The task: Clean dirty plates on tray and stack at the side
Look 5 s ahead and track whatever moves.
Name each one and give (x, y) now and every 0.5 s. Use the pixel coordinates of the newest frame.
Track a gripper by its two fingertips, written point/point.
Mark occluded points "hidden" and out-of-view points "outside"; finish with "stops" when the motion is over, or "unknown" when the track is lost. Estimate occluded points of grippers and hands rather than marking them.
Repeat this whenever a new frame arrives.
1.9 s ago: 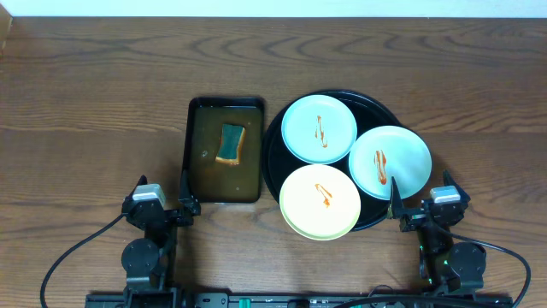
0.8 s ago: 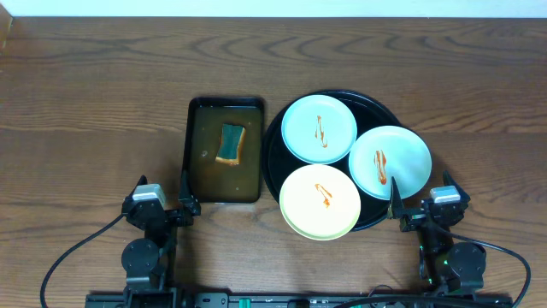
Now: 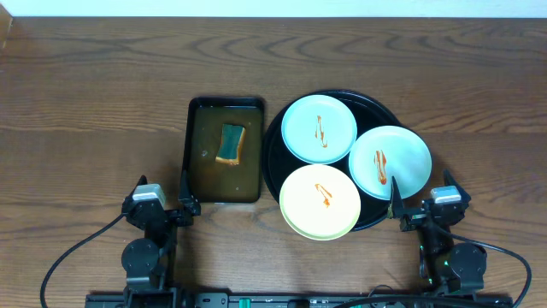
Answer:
robot's left gripper: (144, 179)/(183, 173) (149, 187)/(186, 181) (150, 174)/(189, 168) (156, 178)/(194, 172) (164, 153)/(201, 148) (198, 147)/(229, 146) (210, 146)/(238, 146) (219, 144)/(241, 146) (227, 146)/(229, 146) (223, 136)/(225, 136) (224, 152)/(227, 152)
robot's right gripper: (393, 177)/(441, 171) (393, 180)/(439, 177) (378, 170)/(418, 170) (368, 166)/(401, 167) (358, 184)/(383, 186) (355, 198)/(372, 201) (350, 203)/(358, 204) stops

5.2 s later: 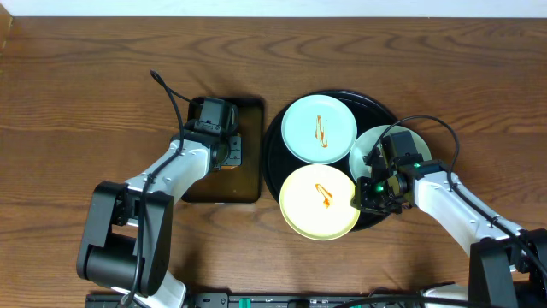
green and orange sponge: (229, 150) (226, 125) (222, 94) (220, 87) (220, 87) (224, 120) (256, 134) (287, 148) (330, 173) (336, 184) (313, 174)
yellow plate: (320, 202) (319, 202) (317, 202) (317, 202) (318, 202) (318, 193) (319, 191) (320, 189) stops
light blue plate: (319, 129) (319, 129) (319, 129) (319, 129) (319, 129) (329, 123) (332, 123) stops
robot's left gripper: (225, 151)/(226, 151) (222, 124)/(224, 124) (217, 100)/(219, 100) (215, 94)/(217, 94) (215, 94)/(217, 94) (220, 125)/(221, 125) (234, 137)/(236, 136) (279, 148)/(281, 149) (329, 175)/(331, 175) (338, 190)/(339, 190) (307, 170)/(309, 170)
robot's right gripper: (353, 203)/(356, 204) (353, 202)/(356, 203) (354, 201)/(354, 201) (354, 201)/(354, 201) (354, 199)/(354, 199) (355, 189)/(355, 189) (357, 188)/(357, 188) stops

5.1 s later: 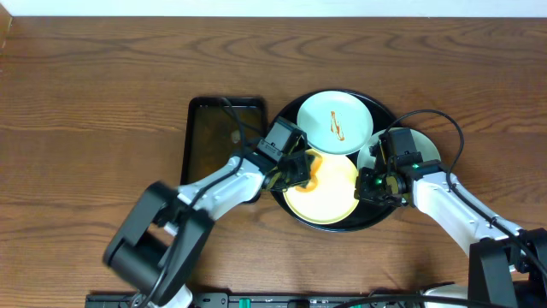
green and orange sponge: (307, 171) (274, 154) (231, 148) stops
yellow plate: (321, 187) (322, 187) (319, 186) (322, 190) (329, 200) (330, 202) (327, 201) (330, 190) (335, 195) (339, 203) (333, 202)
robot's left gripper: (303, 174)/(305, 173) (266, 156)/(268, 156) (225, 146)/(227, 146) stops
robot's right gripper: (359, 191)/(359, 191) (358, 195)/(364, 197) (355, 194)/(355, 194) (358, 186)/(358, 186) (380, 164)/(380, 164) (364, 204)/(374, 204) (363, 208)/(364, 208) (369, 179)/(369, 179) (379, 175)/(379, 175) (373, 202)/(381, 203) (368, 204)/(371, 204)

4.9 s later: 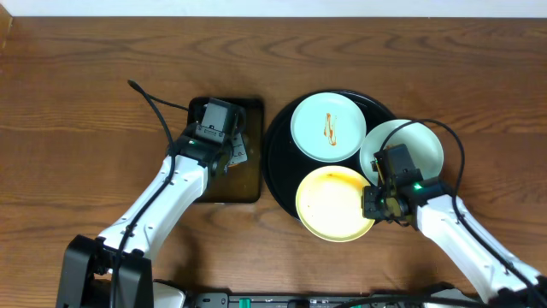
yellow plate: (336, 204) (329, 194) (344, 169) (361, 153) (366, 158) (352, 177) (329, 187) (328, 187) (320, 183) (322, 173) (388, 124)
robot's right gripper: (367, 205)/(377, 205) (365, 190)/(365, 190) (379, 150)/(379, 150) (395, 131)/(395, 131) (386, 127)/(386, 127) (394, 124)/(394, 124) (358, 179)/(376, 176) (359, 198)/(374, 200) (354, 191)/(357, 191) (351, 178)/(351, 178) (430, 127)/(430, 127)

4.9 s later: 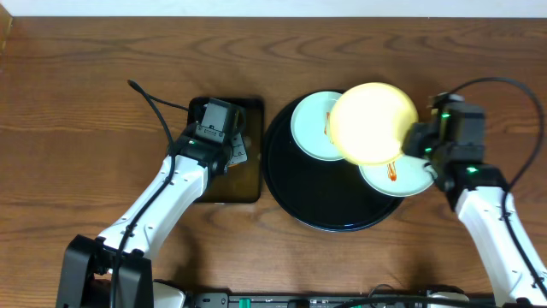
green and orange sponge: (231, 148) (231, 148) (231, 148) (231, 148) (231, 148) (247, 151) (309, 171) (345, 199) (342, 183) (333, 172) (293, 160)
yellow plate: (373, 123) (488, 129) (491, 148) (493, 160) stops
light blue plate: (400, 159) (400, 159) (400, 159) (399, 158) (397, 156) (361, 170) (339, 186) (339, 185) (340, 186) (340, 185) (342, 177)
light blue plate: (328, 126) (328, 126) (328, 126) (326, 127) (320, 130) stops
robot's left gripper: (224, 147)/(226, 147) (224, 148)/(226, 147) (224, 148)/(226, 147) (224, 148)/(226, 147) (224, 148)/(226, 148) (238, 144)/(240, 144) (311, 173)/(312, 173) (342, 204)/(344, 205) (332, 186)/(336, 187) (323, 176)/(325, 177) (283, 155)/(285, 155)
robot's right gripper: (415, 128)/(415, 128) (521, 162)/(521, 162) (497, 156)/(505, 167) (439, 163)/(448, 170) (428, 170)/(428, 170) (391, 176)/(391, 176) (375, 190)/(375, 190) (377, 190)/(377, 190) (377, 192)/(377, 192) (376, 196)/(376, 196) (377, 181)/(377, 181)

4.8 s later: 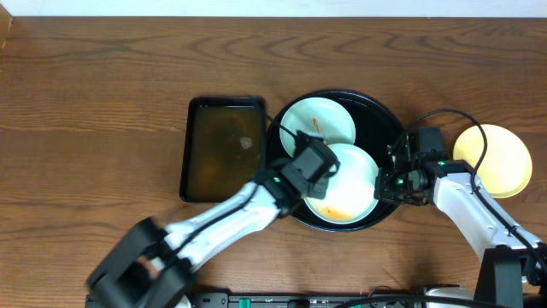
green and orange sponge: (323, 170) (248, 144) (227, 139) (227, 139) (227, 139) (227, 139) (227, 139) (227, 139) (234, 148) (235, 155) (233, 147)
light blue plate: (340, 184) (344, 168) (369, 153) (359, 141) (386, 133) (427, 144) (468, 154) (500, 163) stops
light blue plate: (317, 132) (317, 132) (317, 132) (317, 132) (317, 132) (317, 132) (317, 132) (317, 132) (309, 137) (312, 147) (320, 151)
robot's left gripper: (311, 169)/(313, 169) (240, 142)/(242, 142) (219, 138)/(222, 137) (220, 138)/(221, 138) (220, 138)/(221, 138) (219, 138)/(221, 138) (219, 139)/(221, 138) (219, 139)/(221, 138) (228, 148)/(230, 148) (227, 155)/(234, 156) (222, 143)/(240, 146)
robot's right gripper: (377, 190)/(377, 190) (383, 171)/(383, 171) (407, 142)/(407, 142) (387, 129)/(387, 129) (418, 124)/(418, 124) (527, 145)/(527, 145) (444, 122)/(450, 124) (358, 119)/(372, 119) (340, 140)/(346, 140) (347, 143)/(347, 143) (357, 146)/(357, 146)

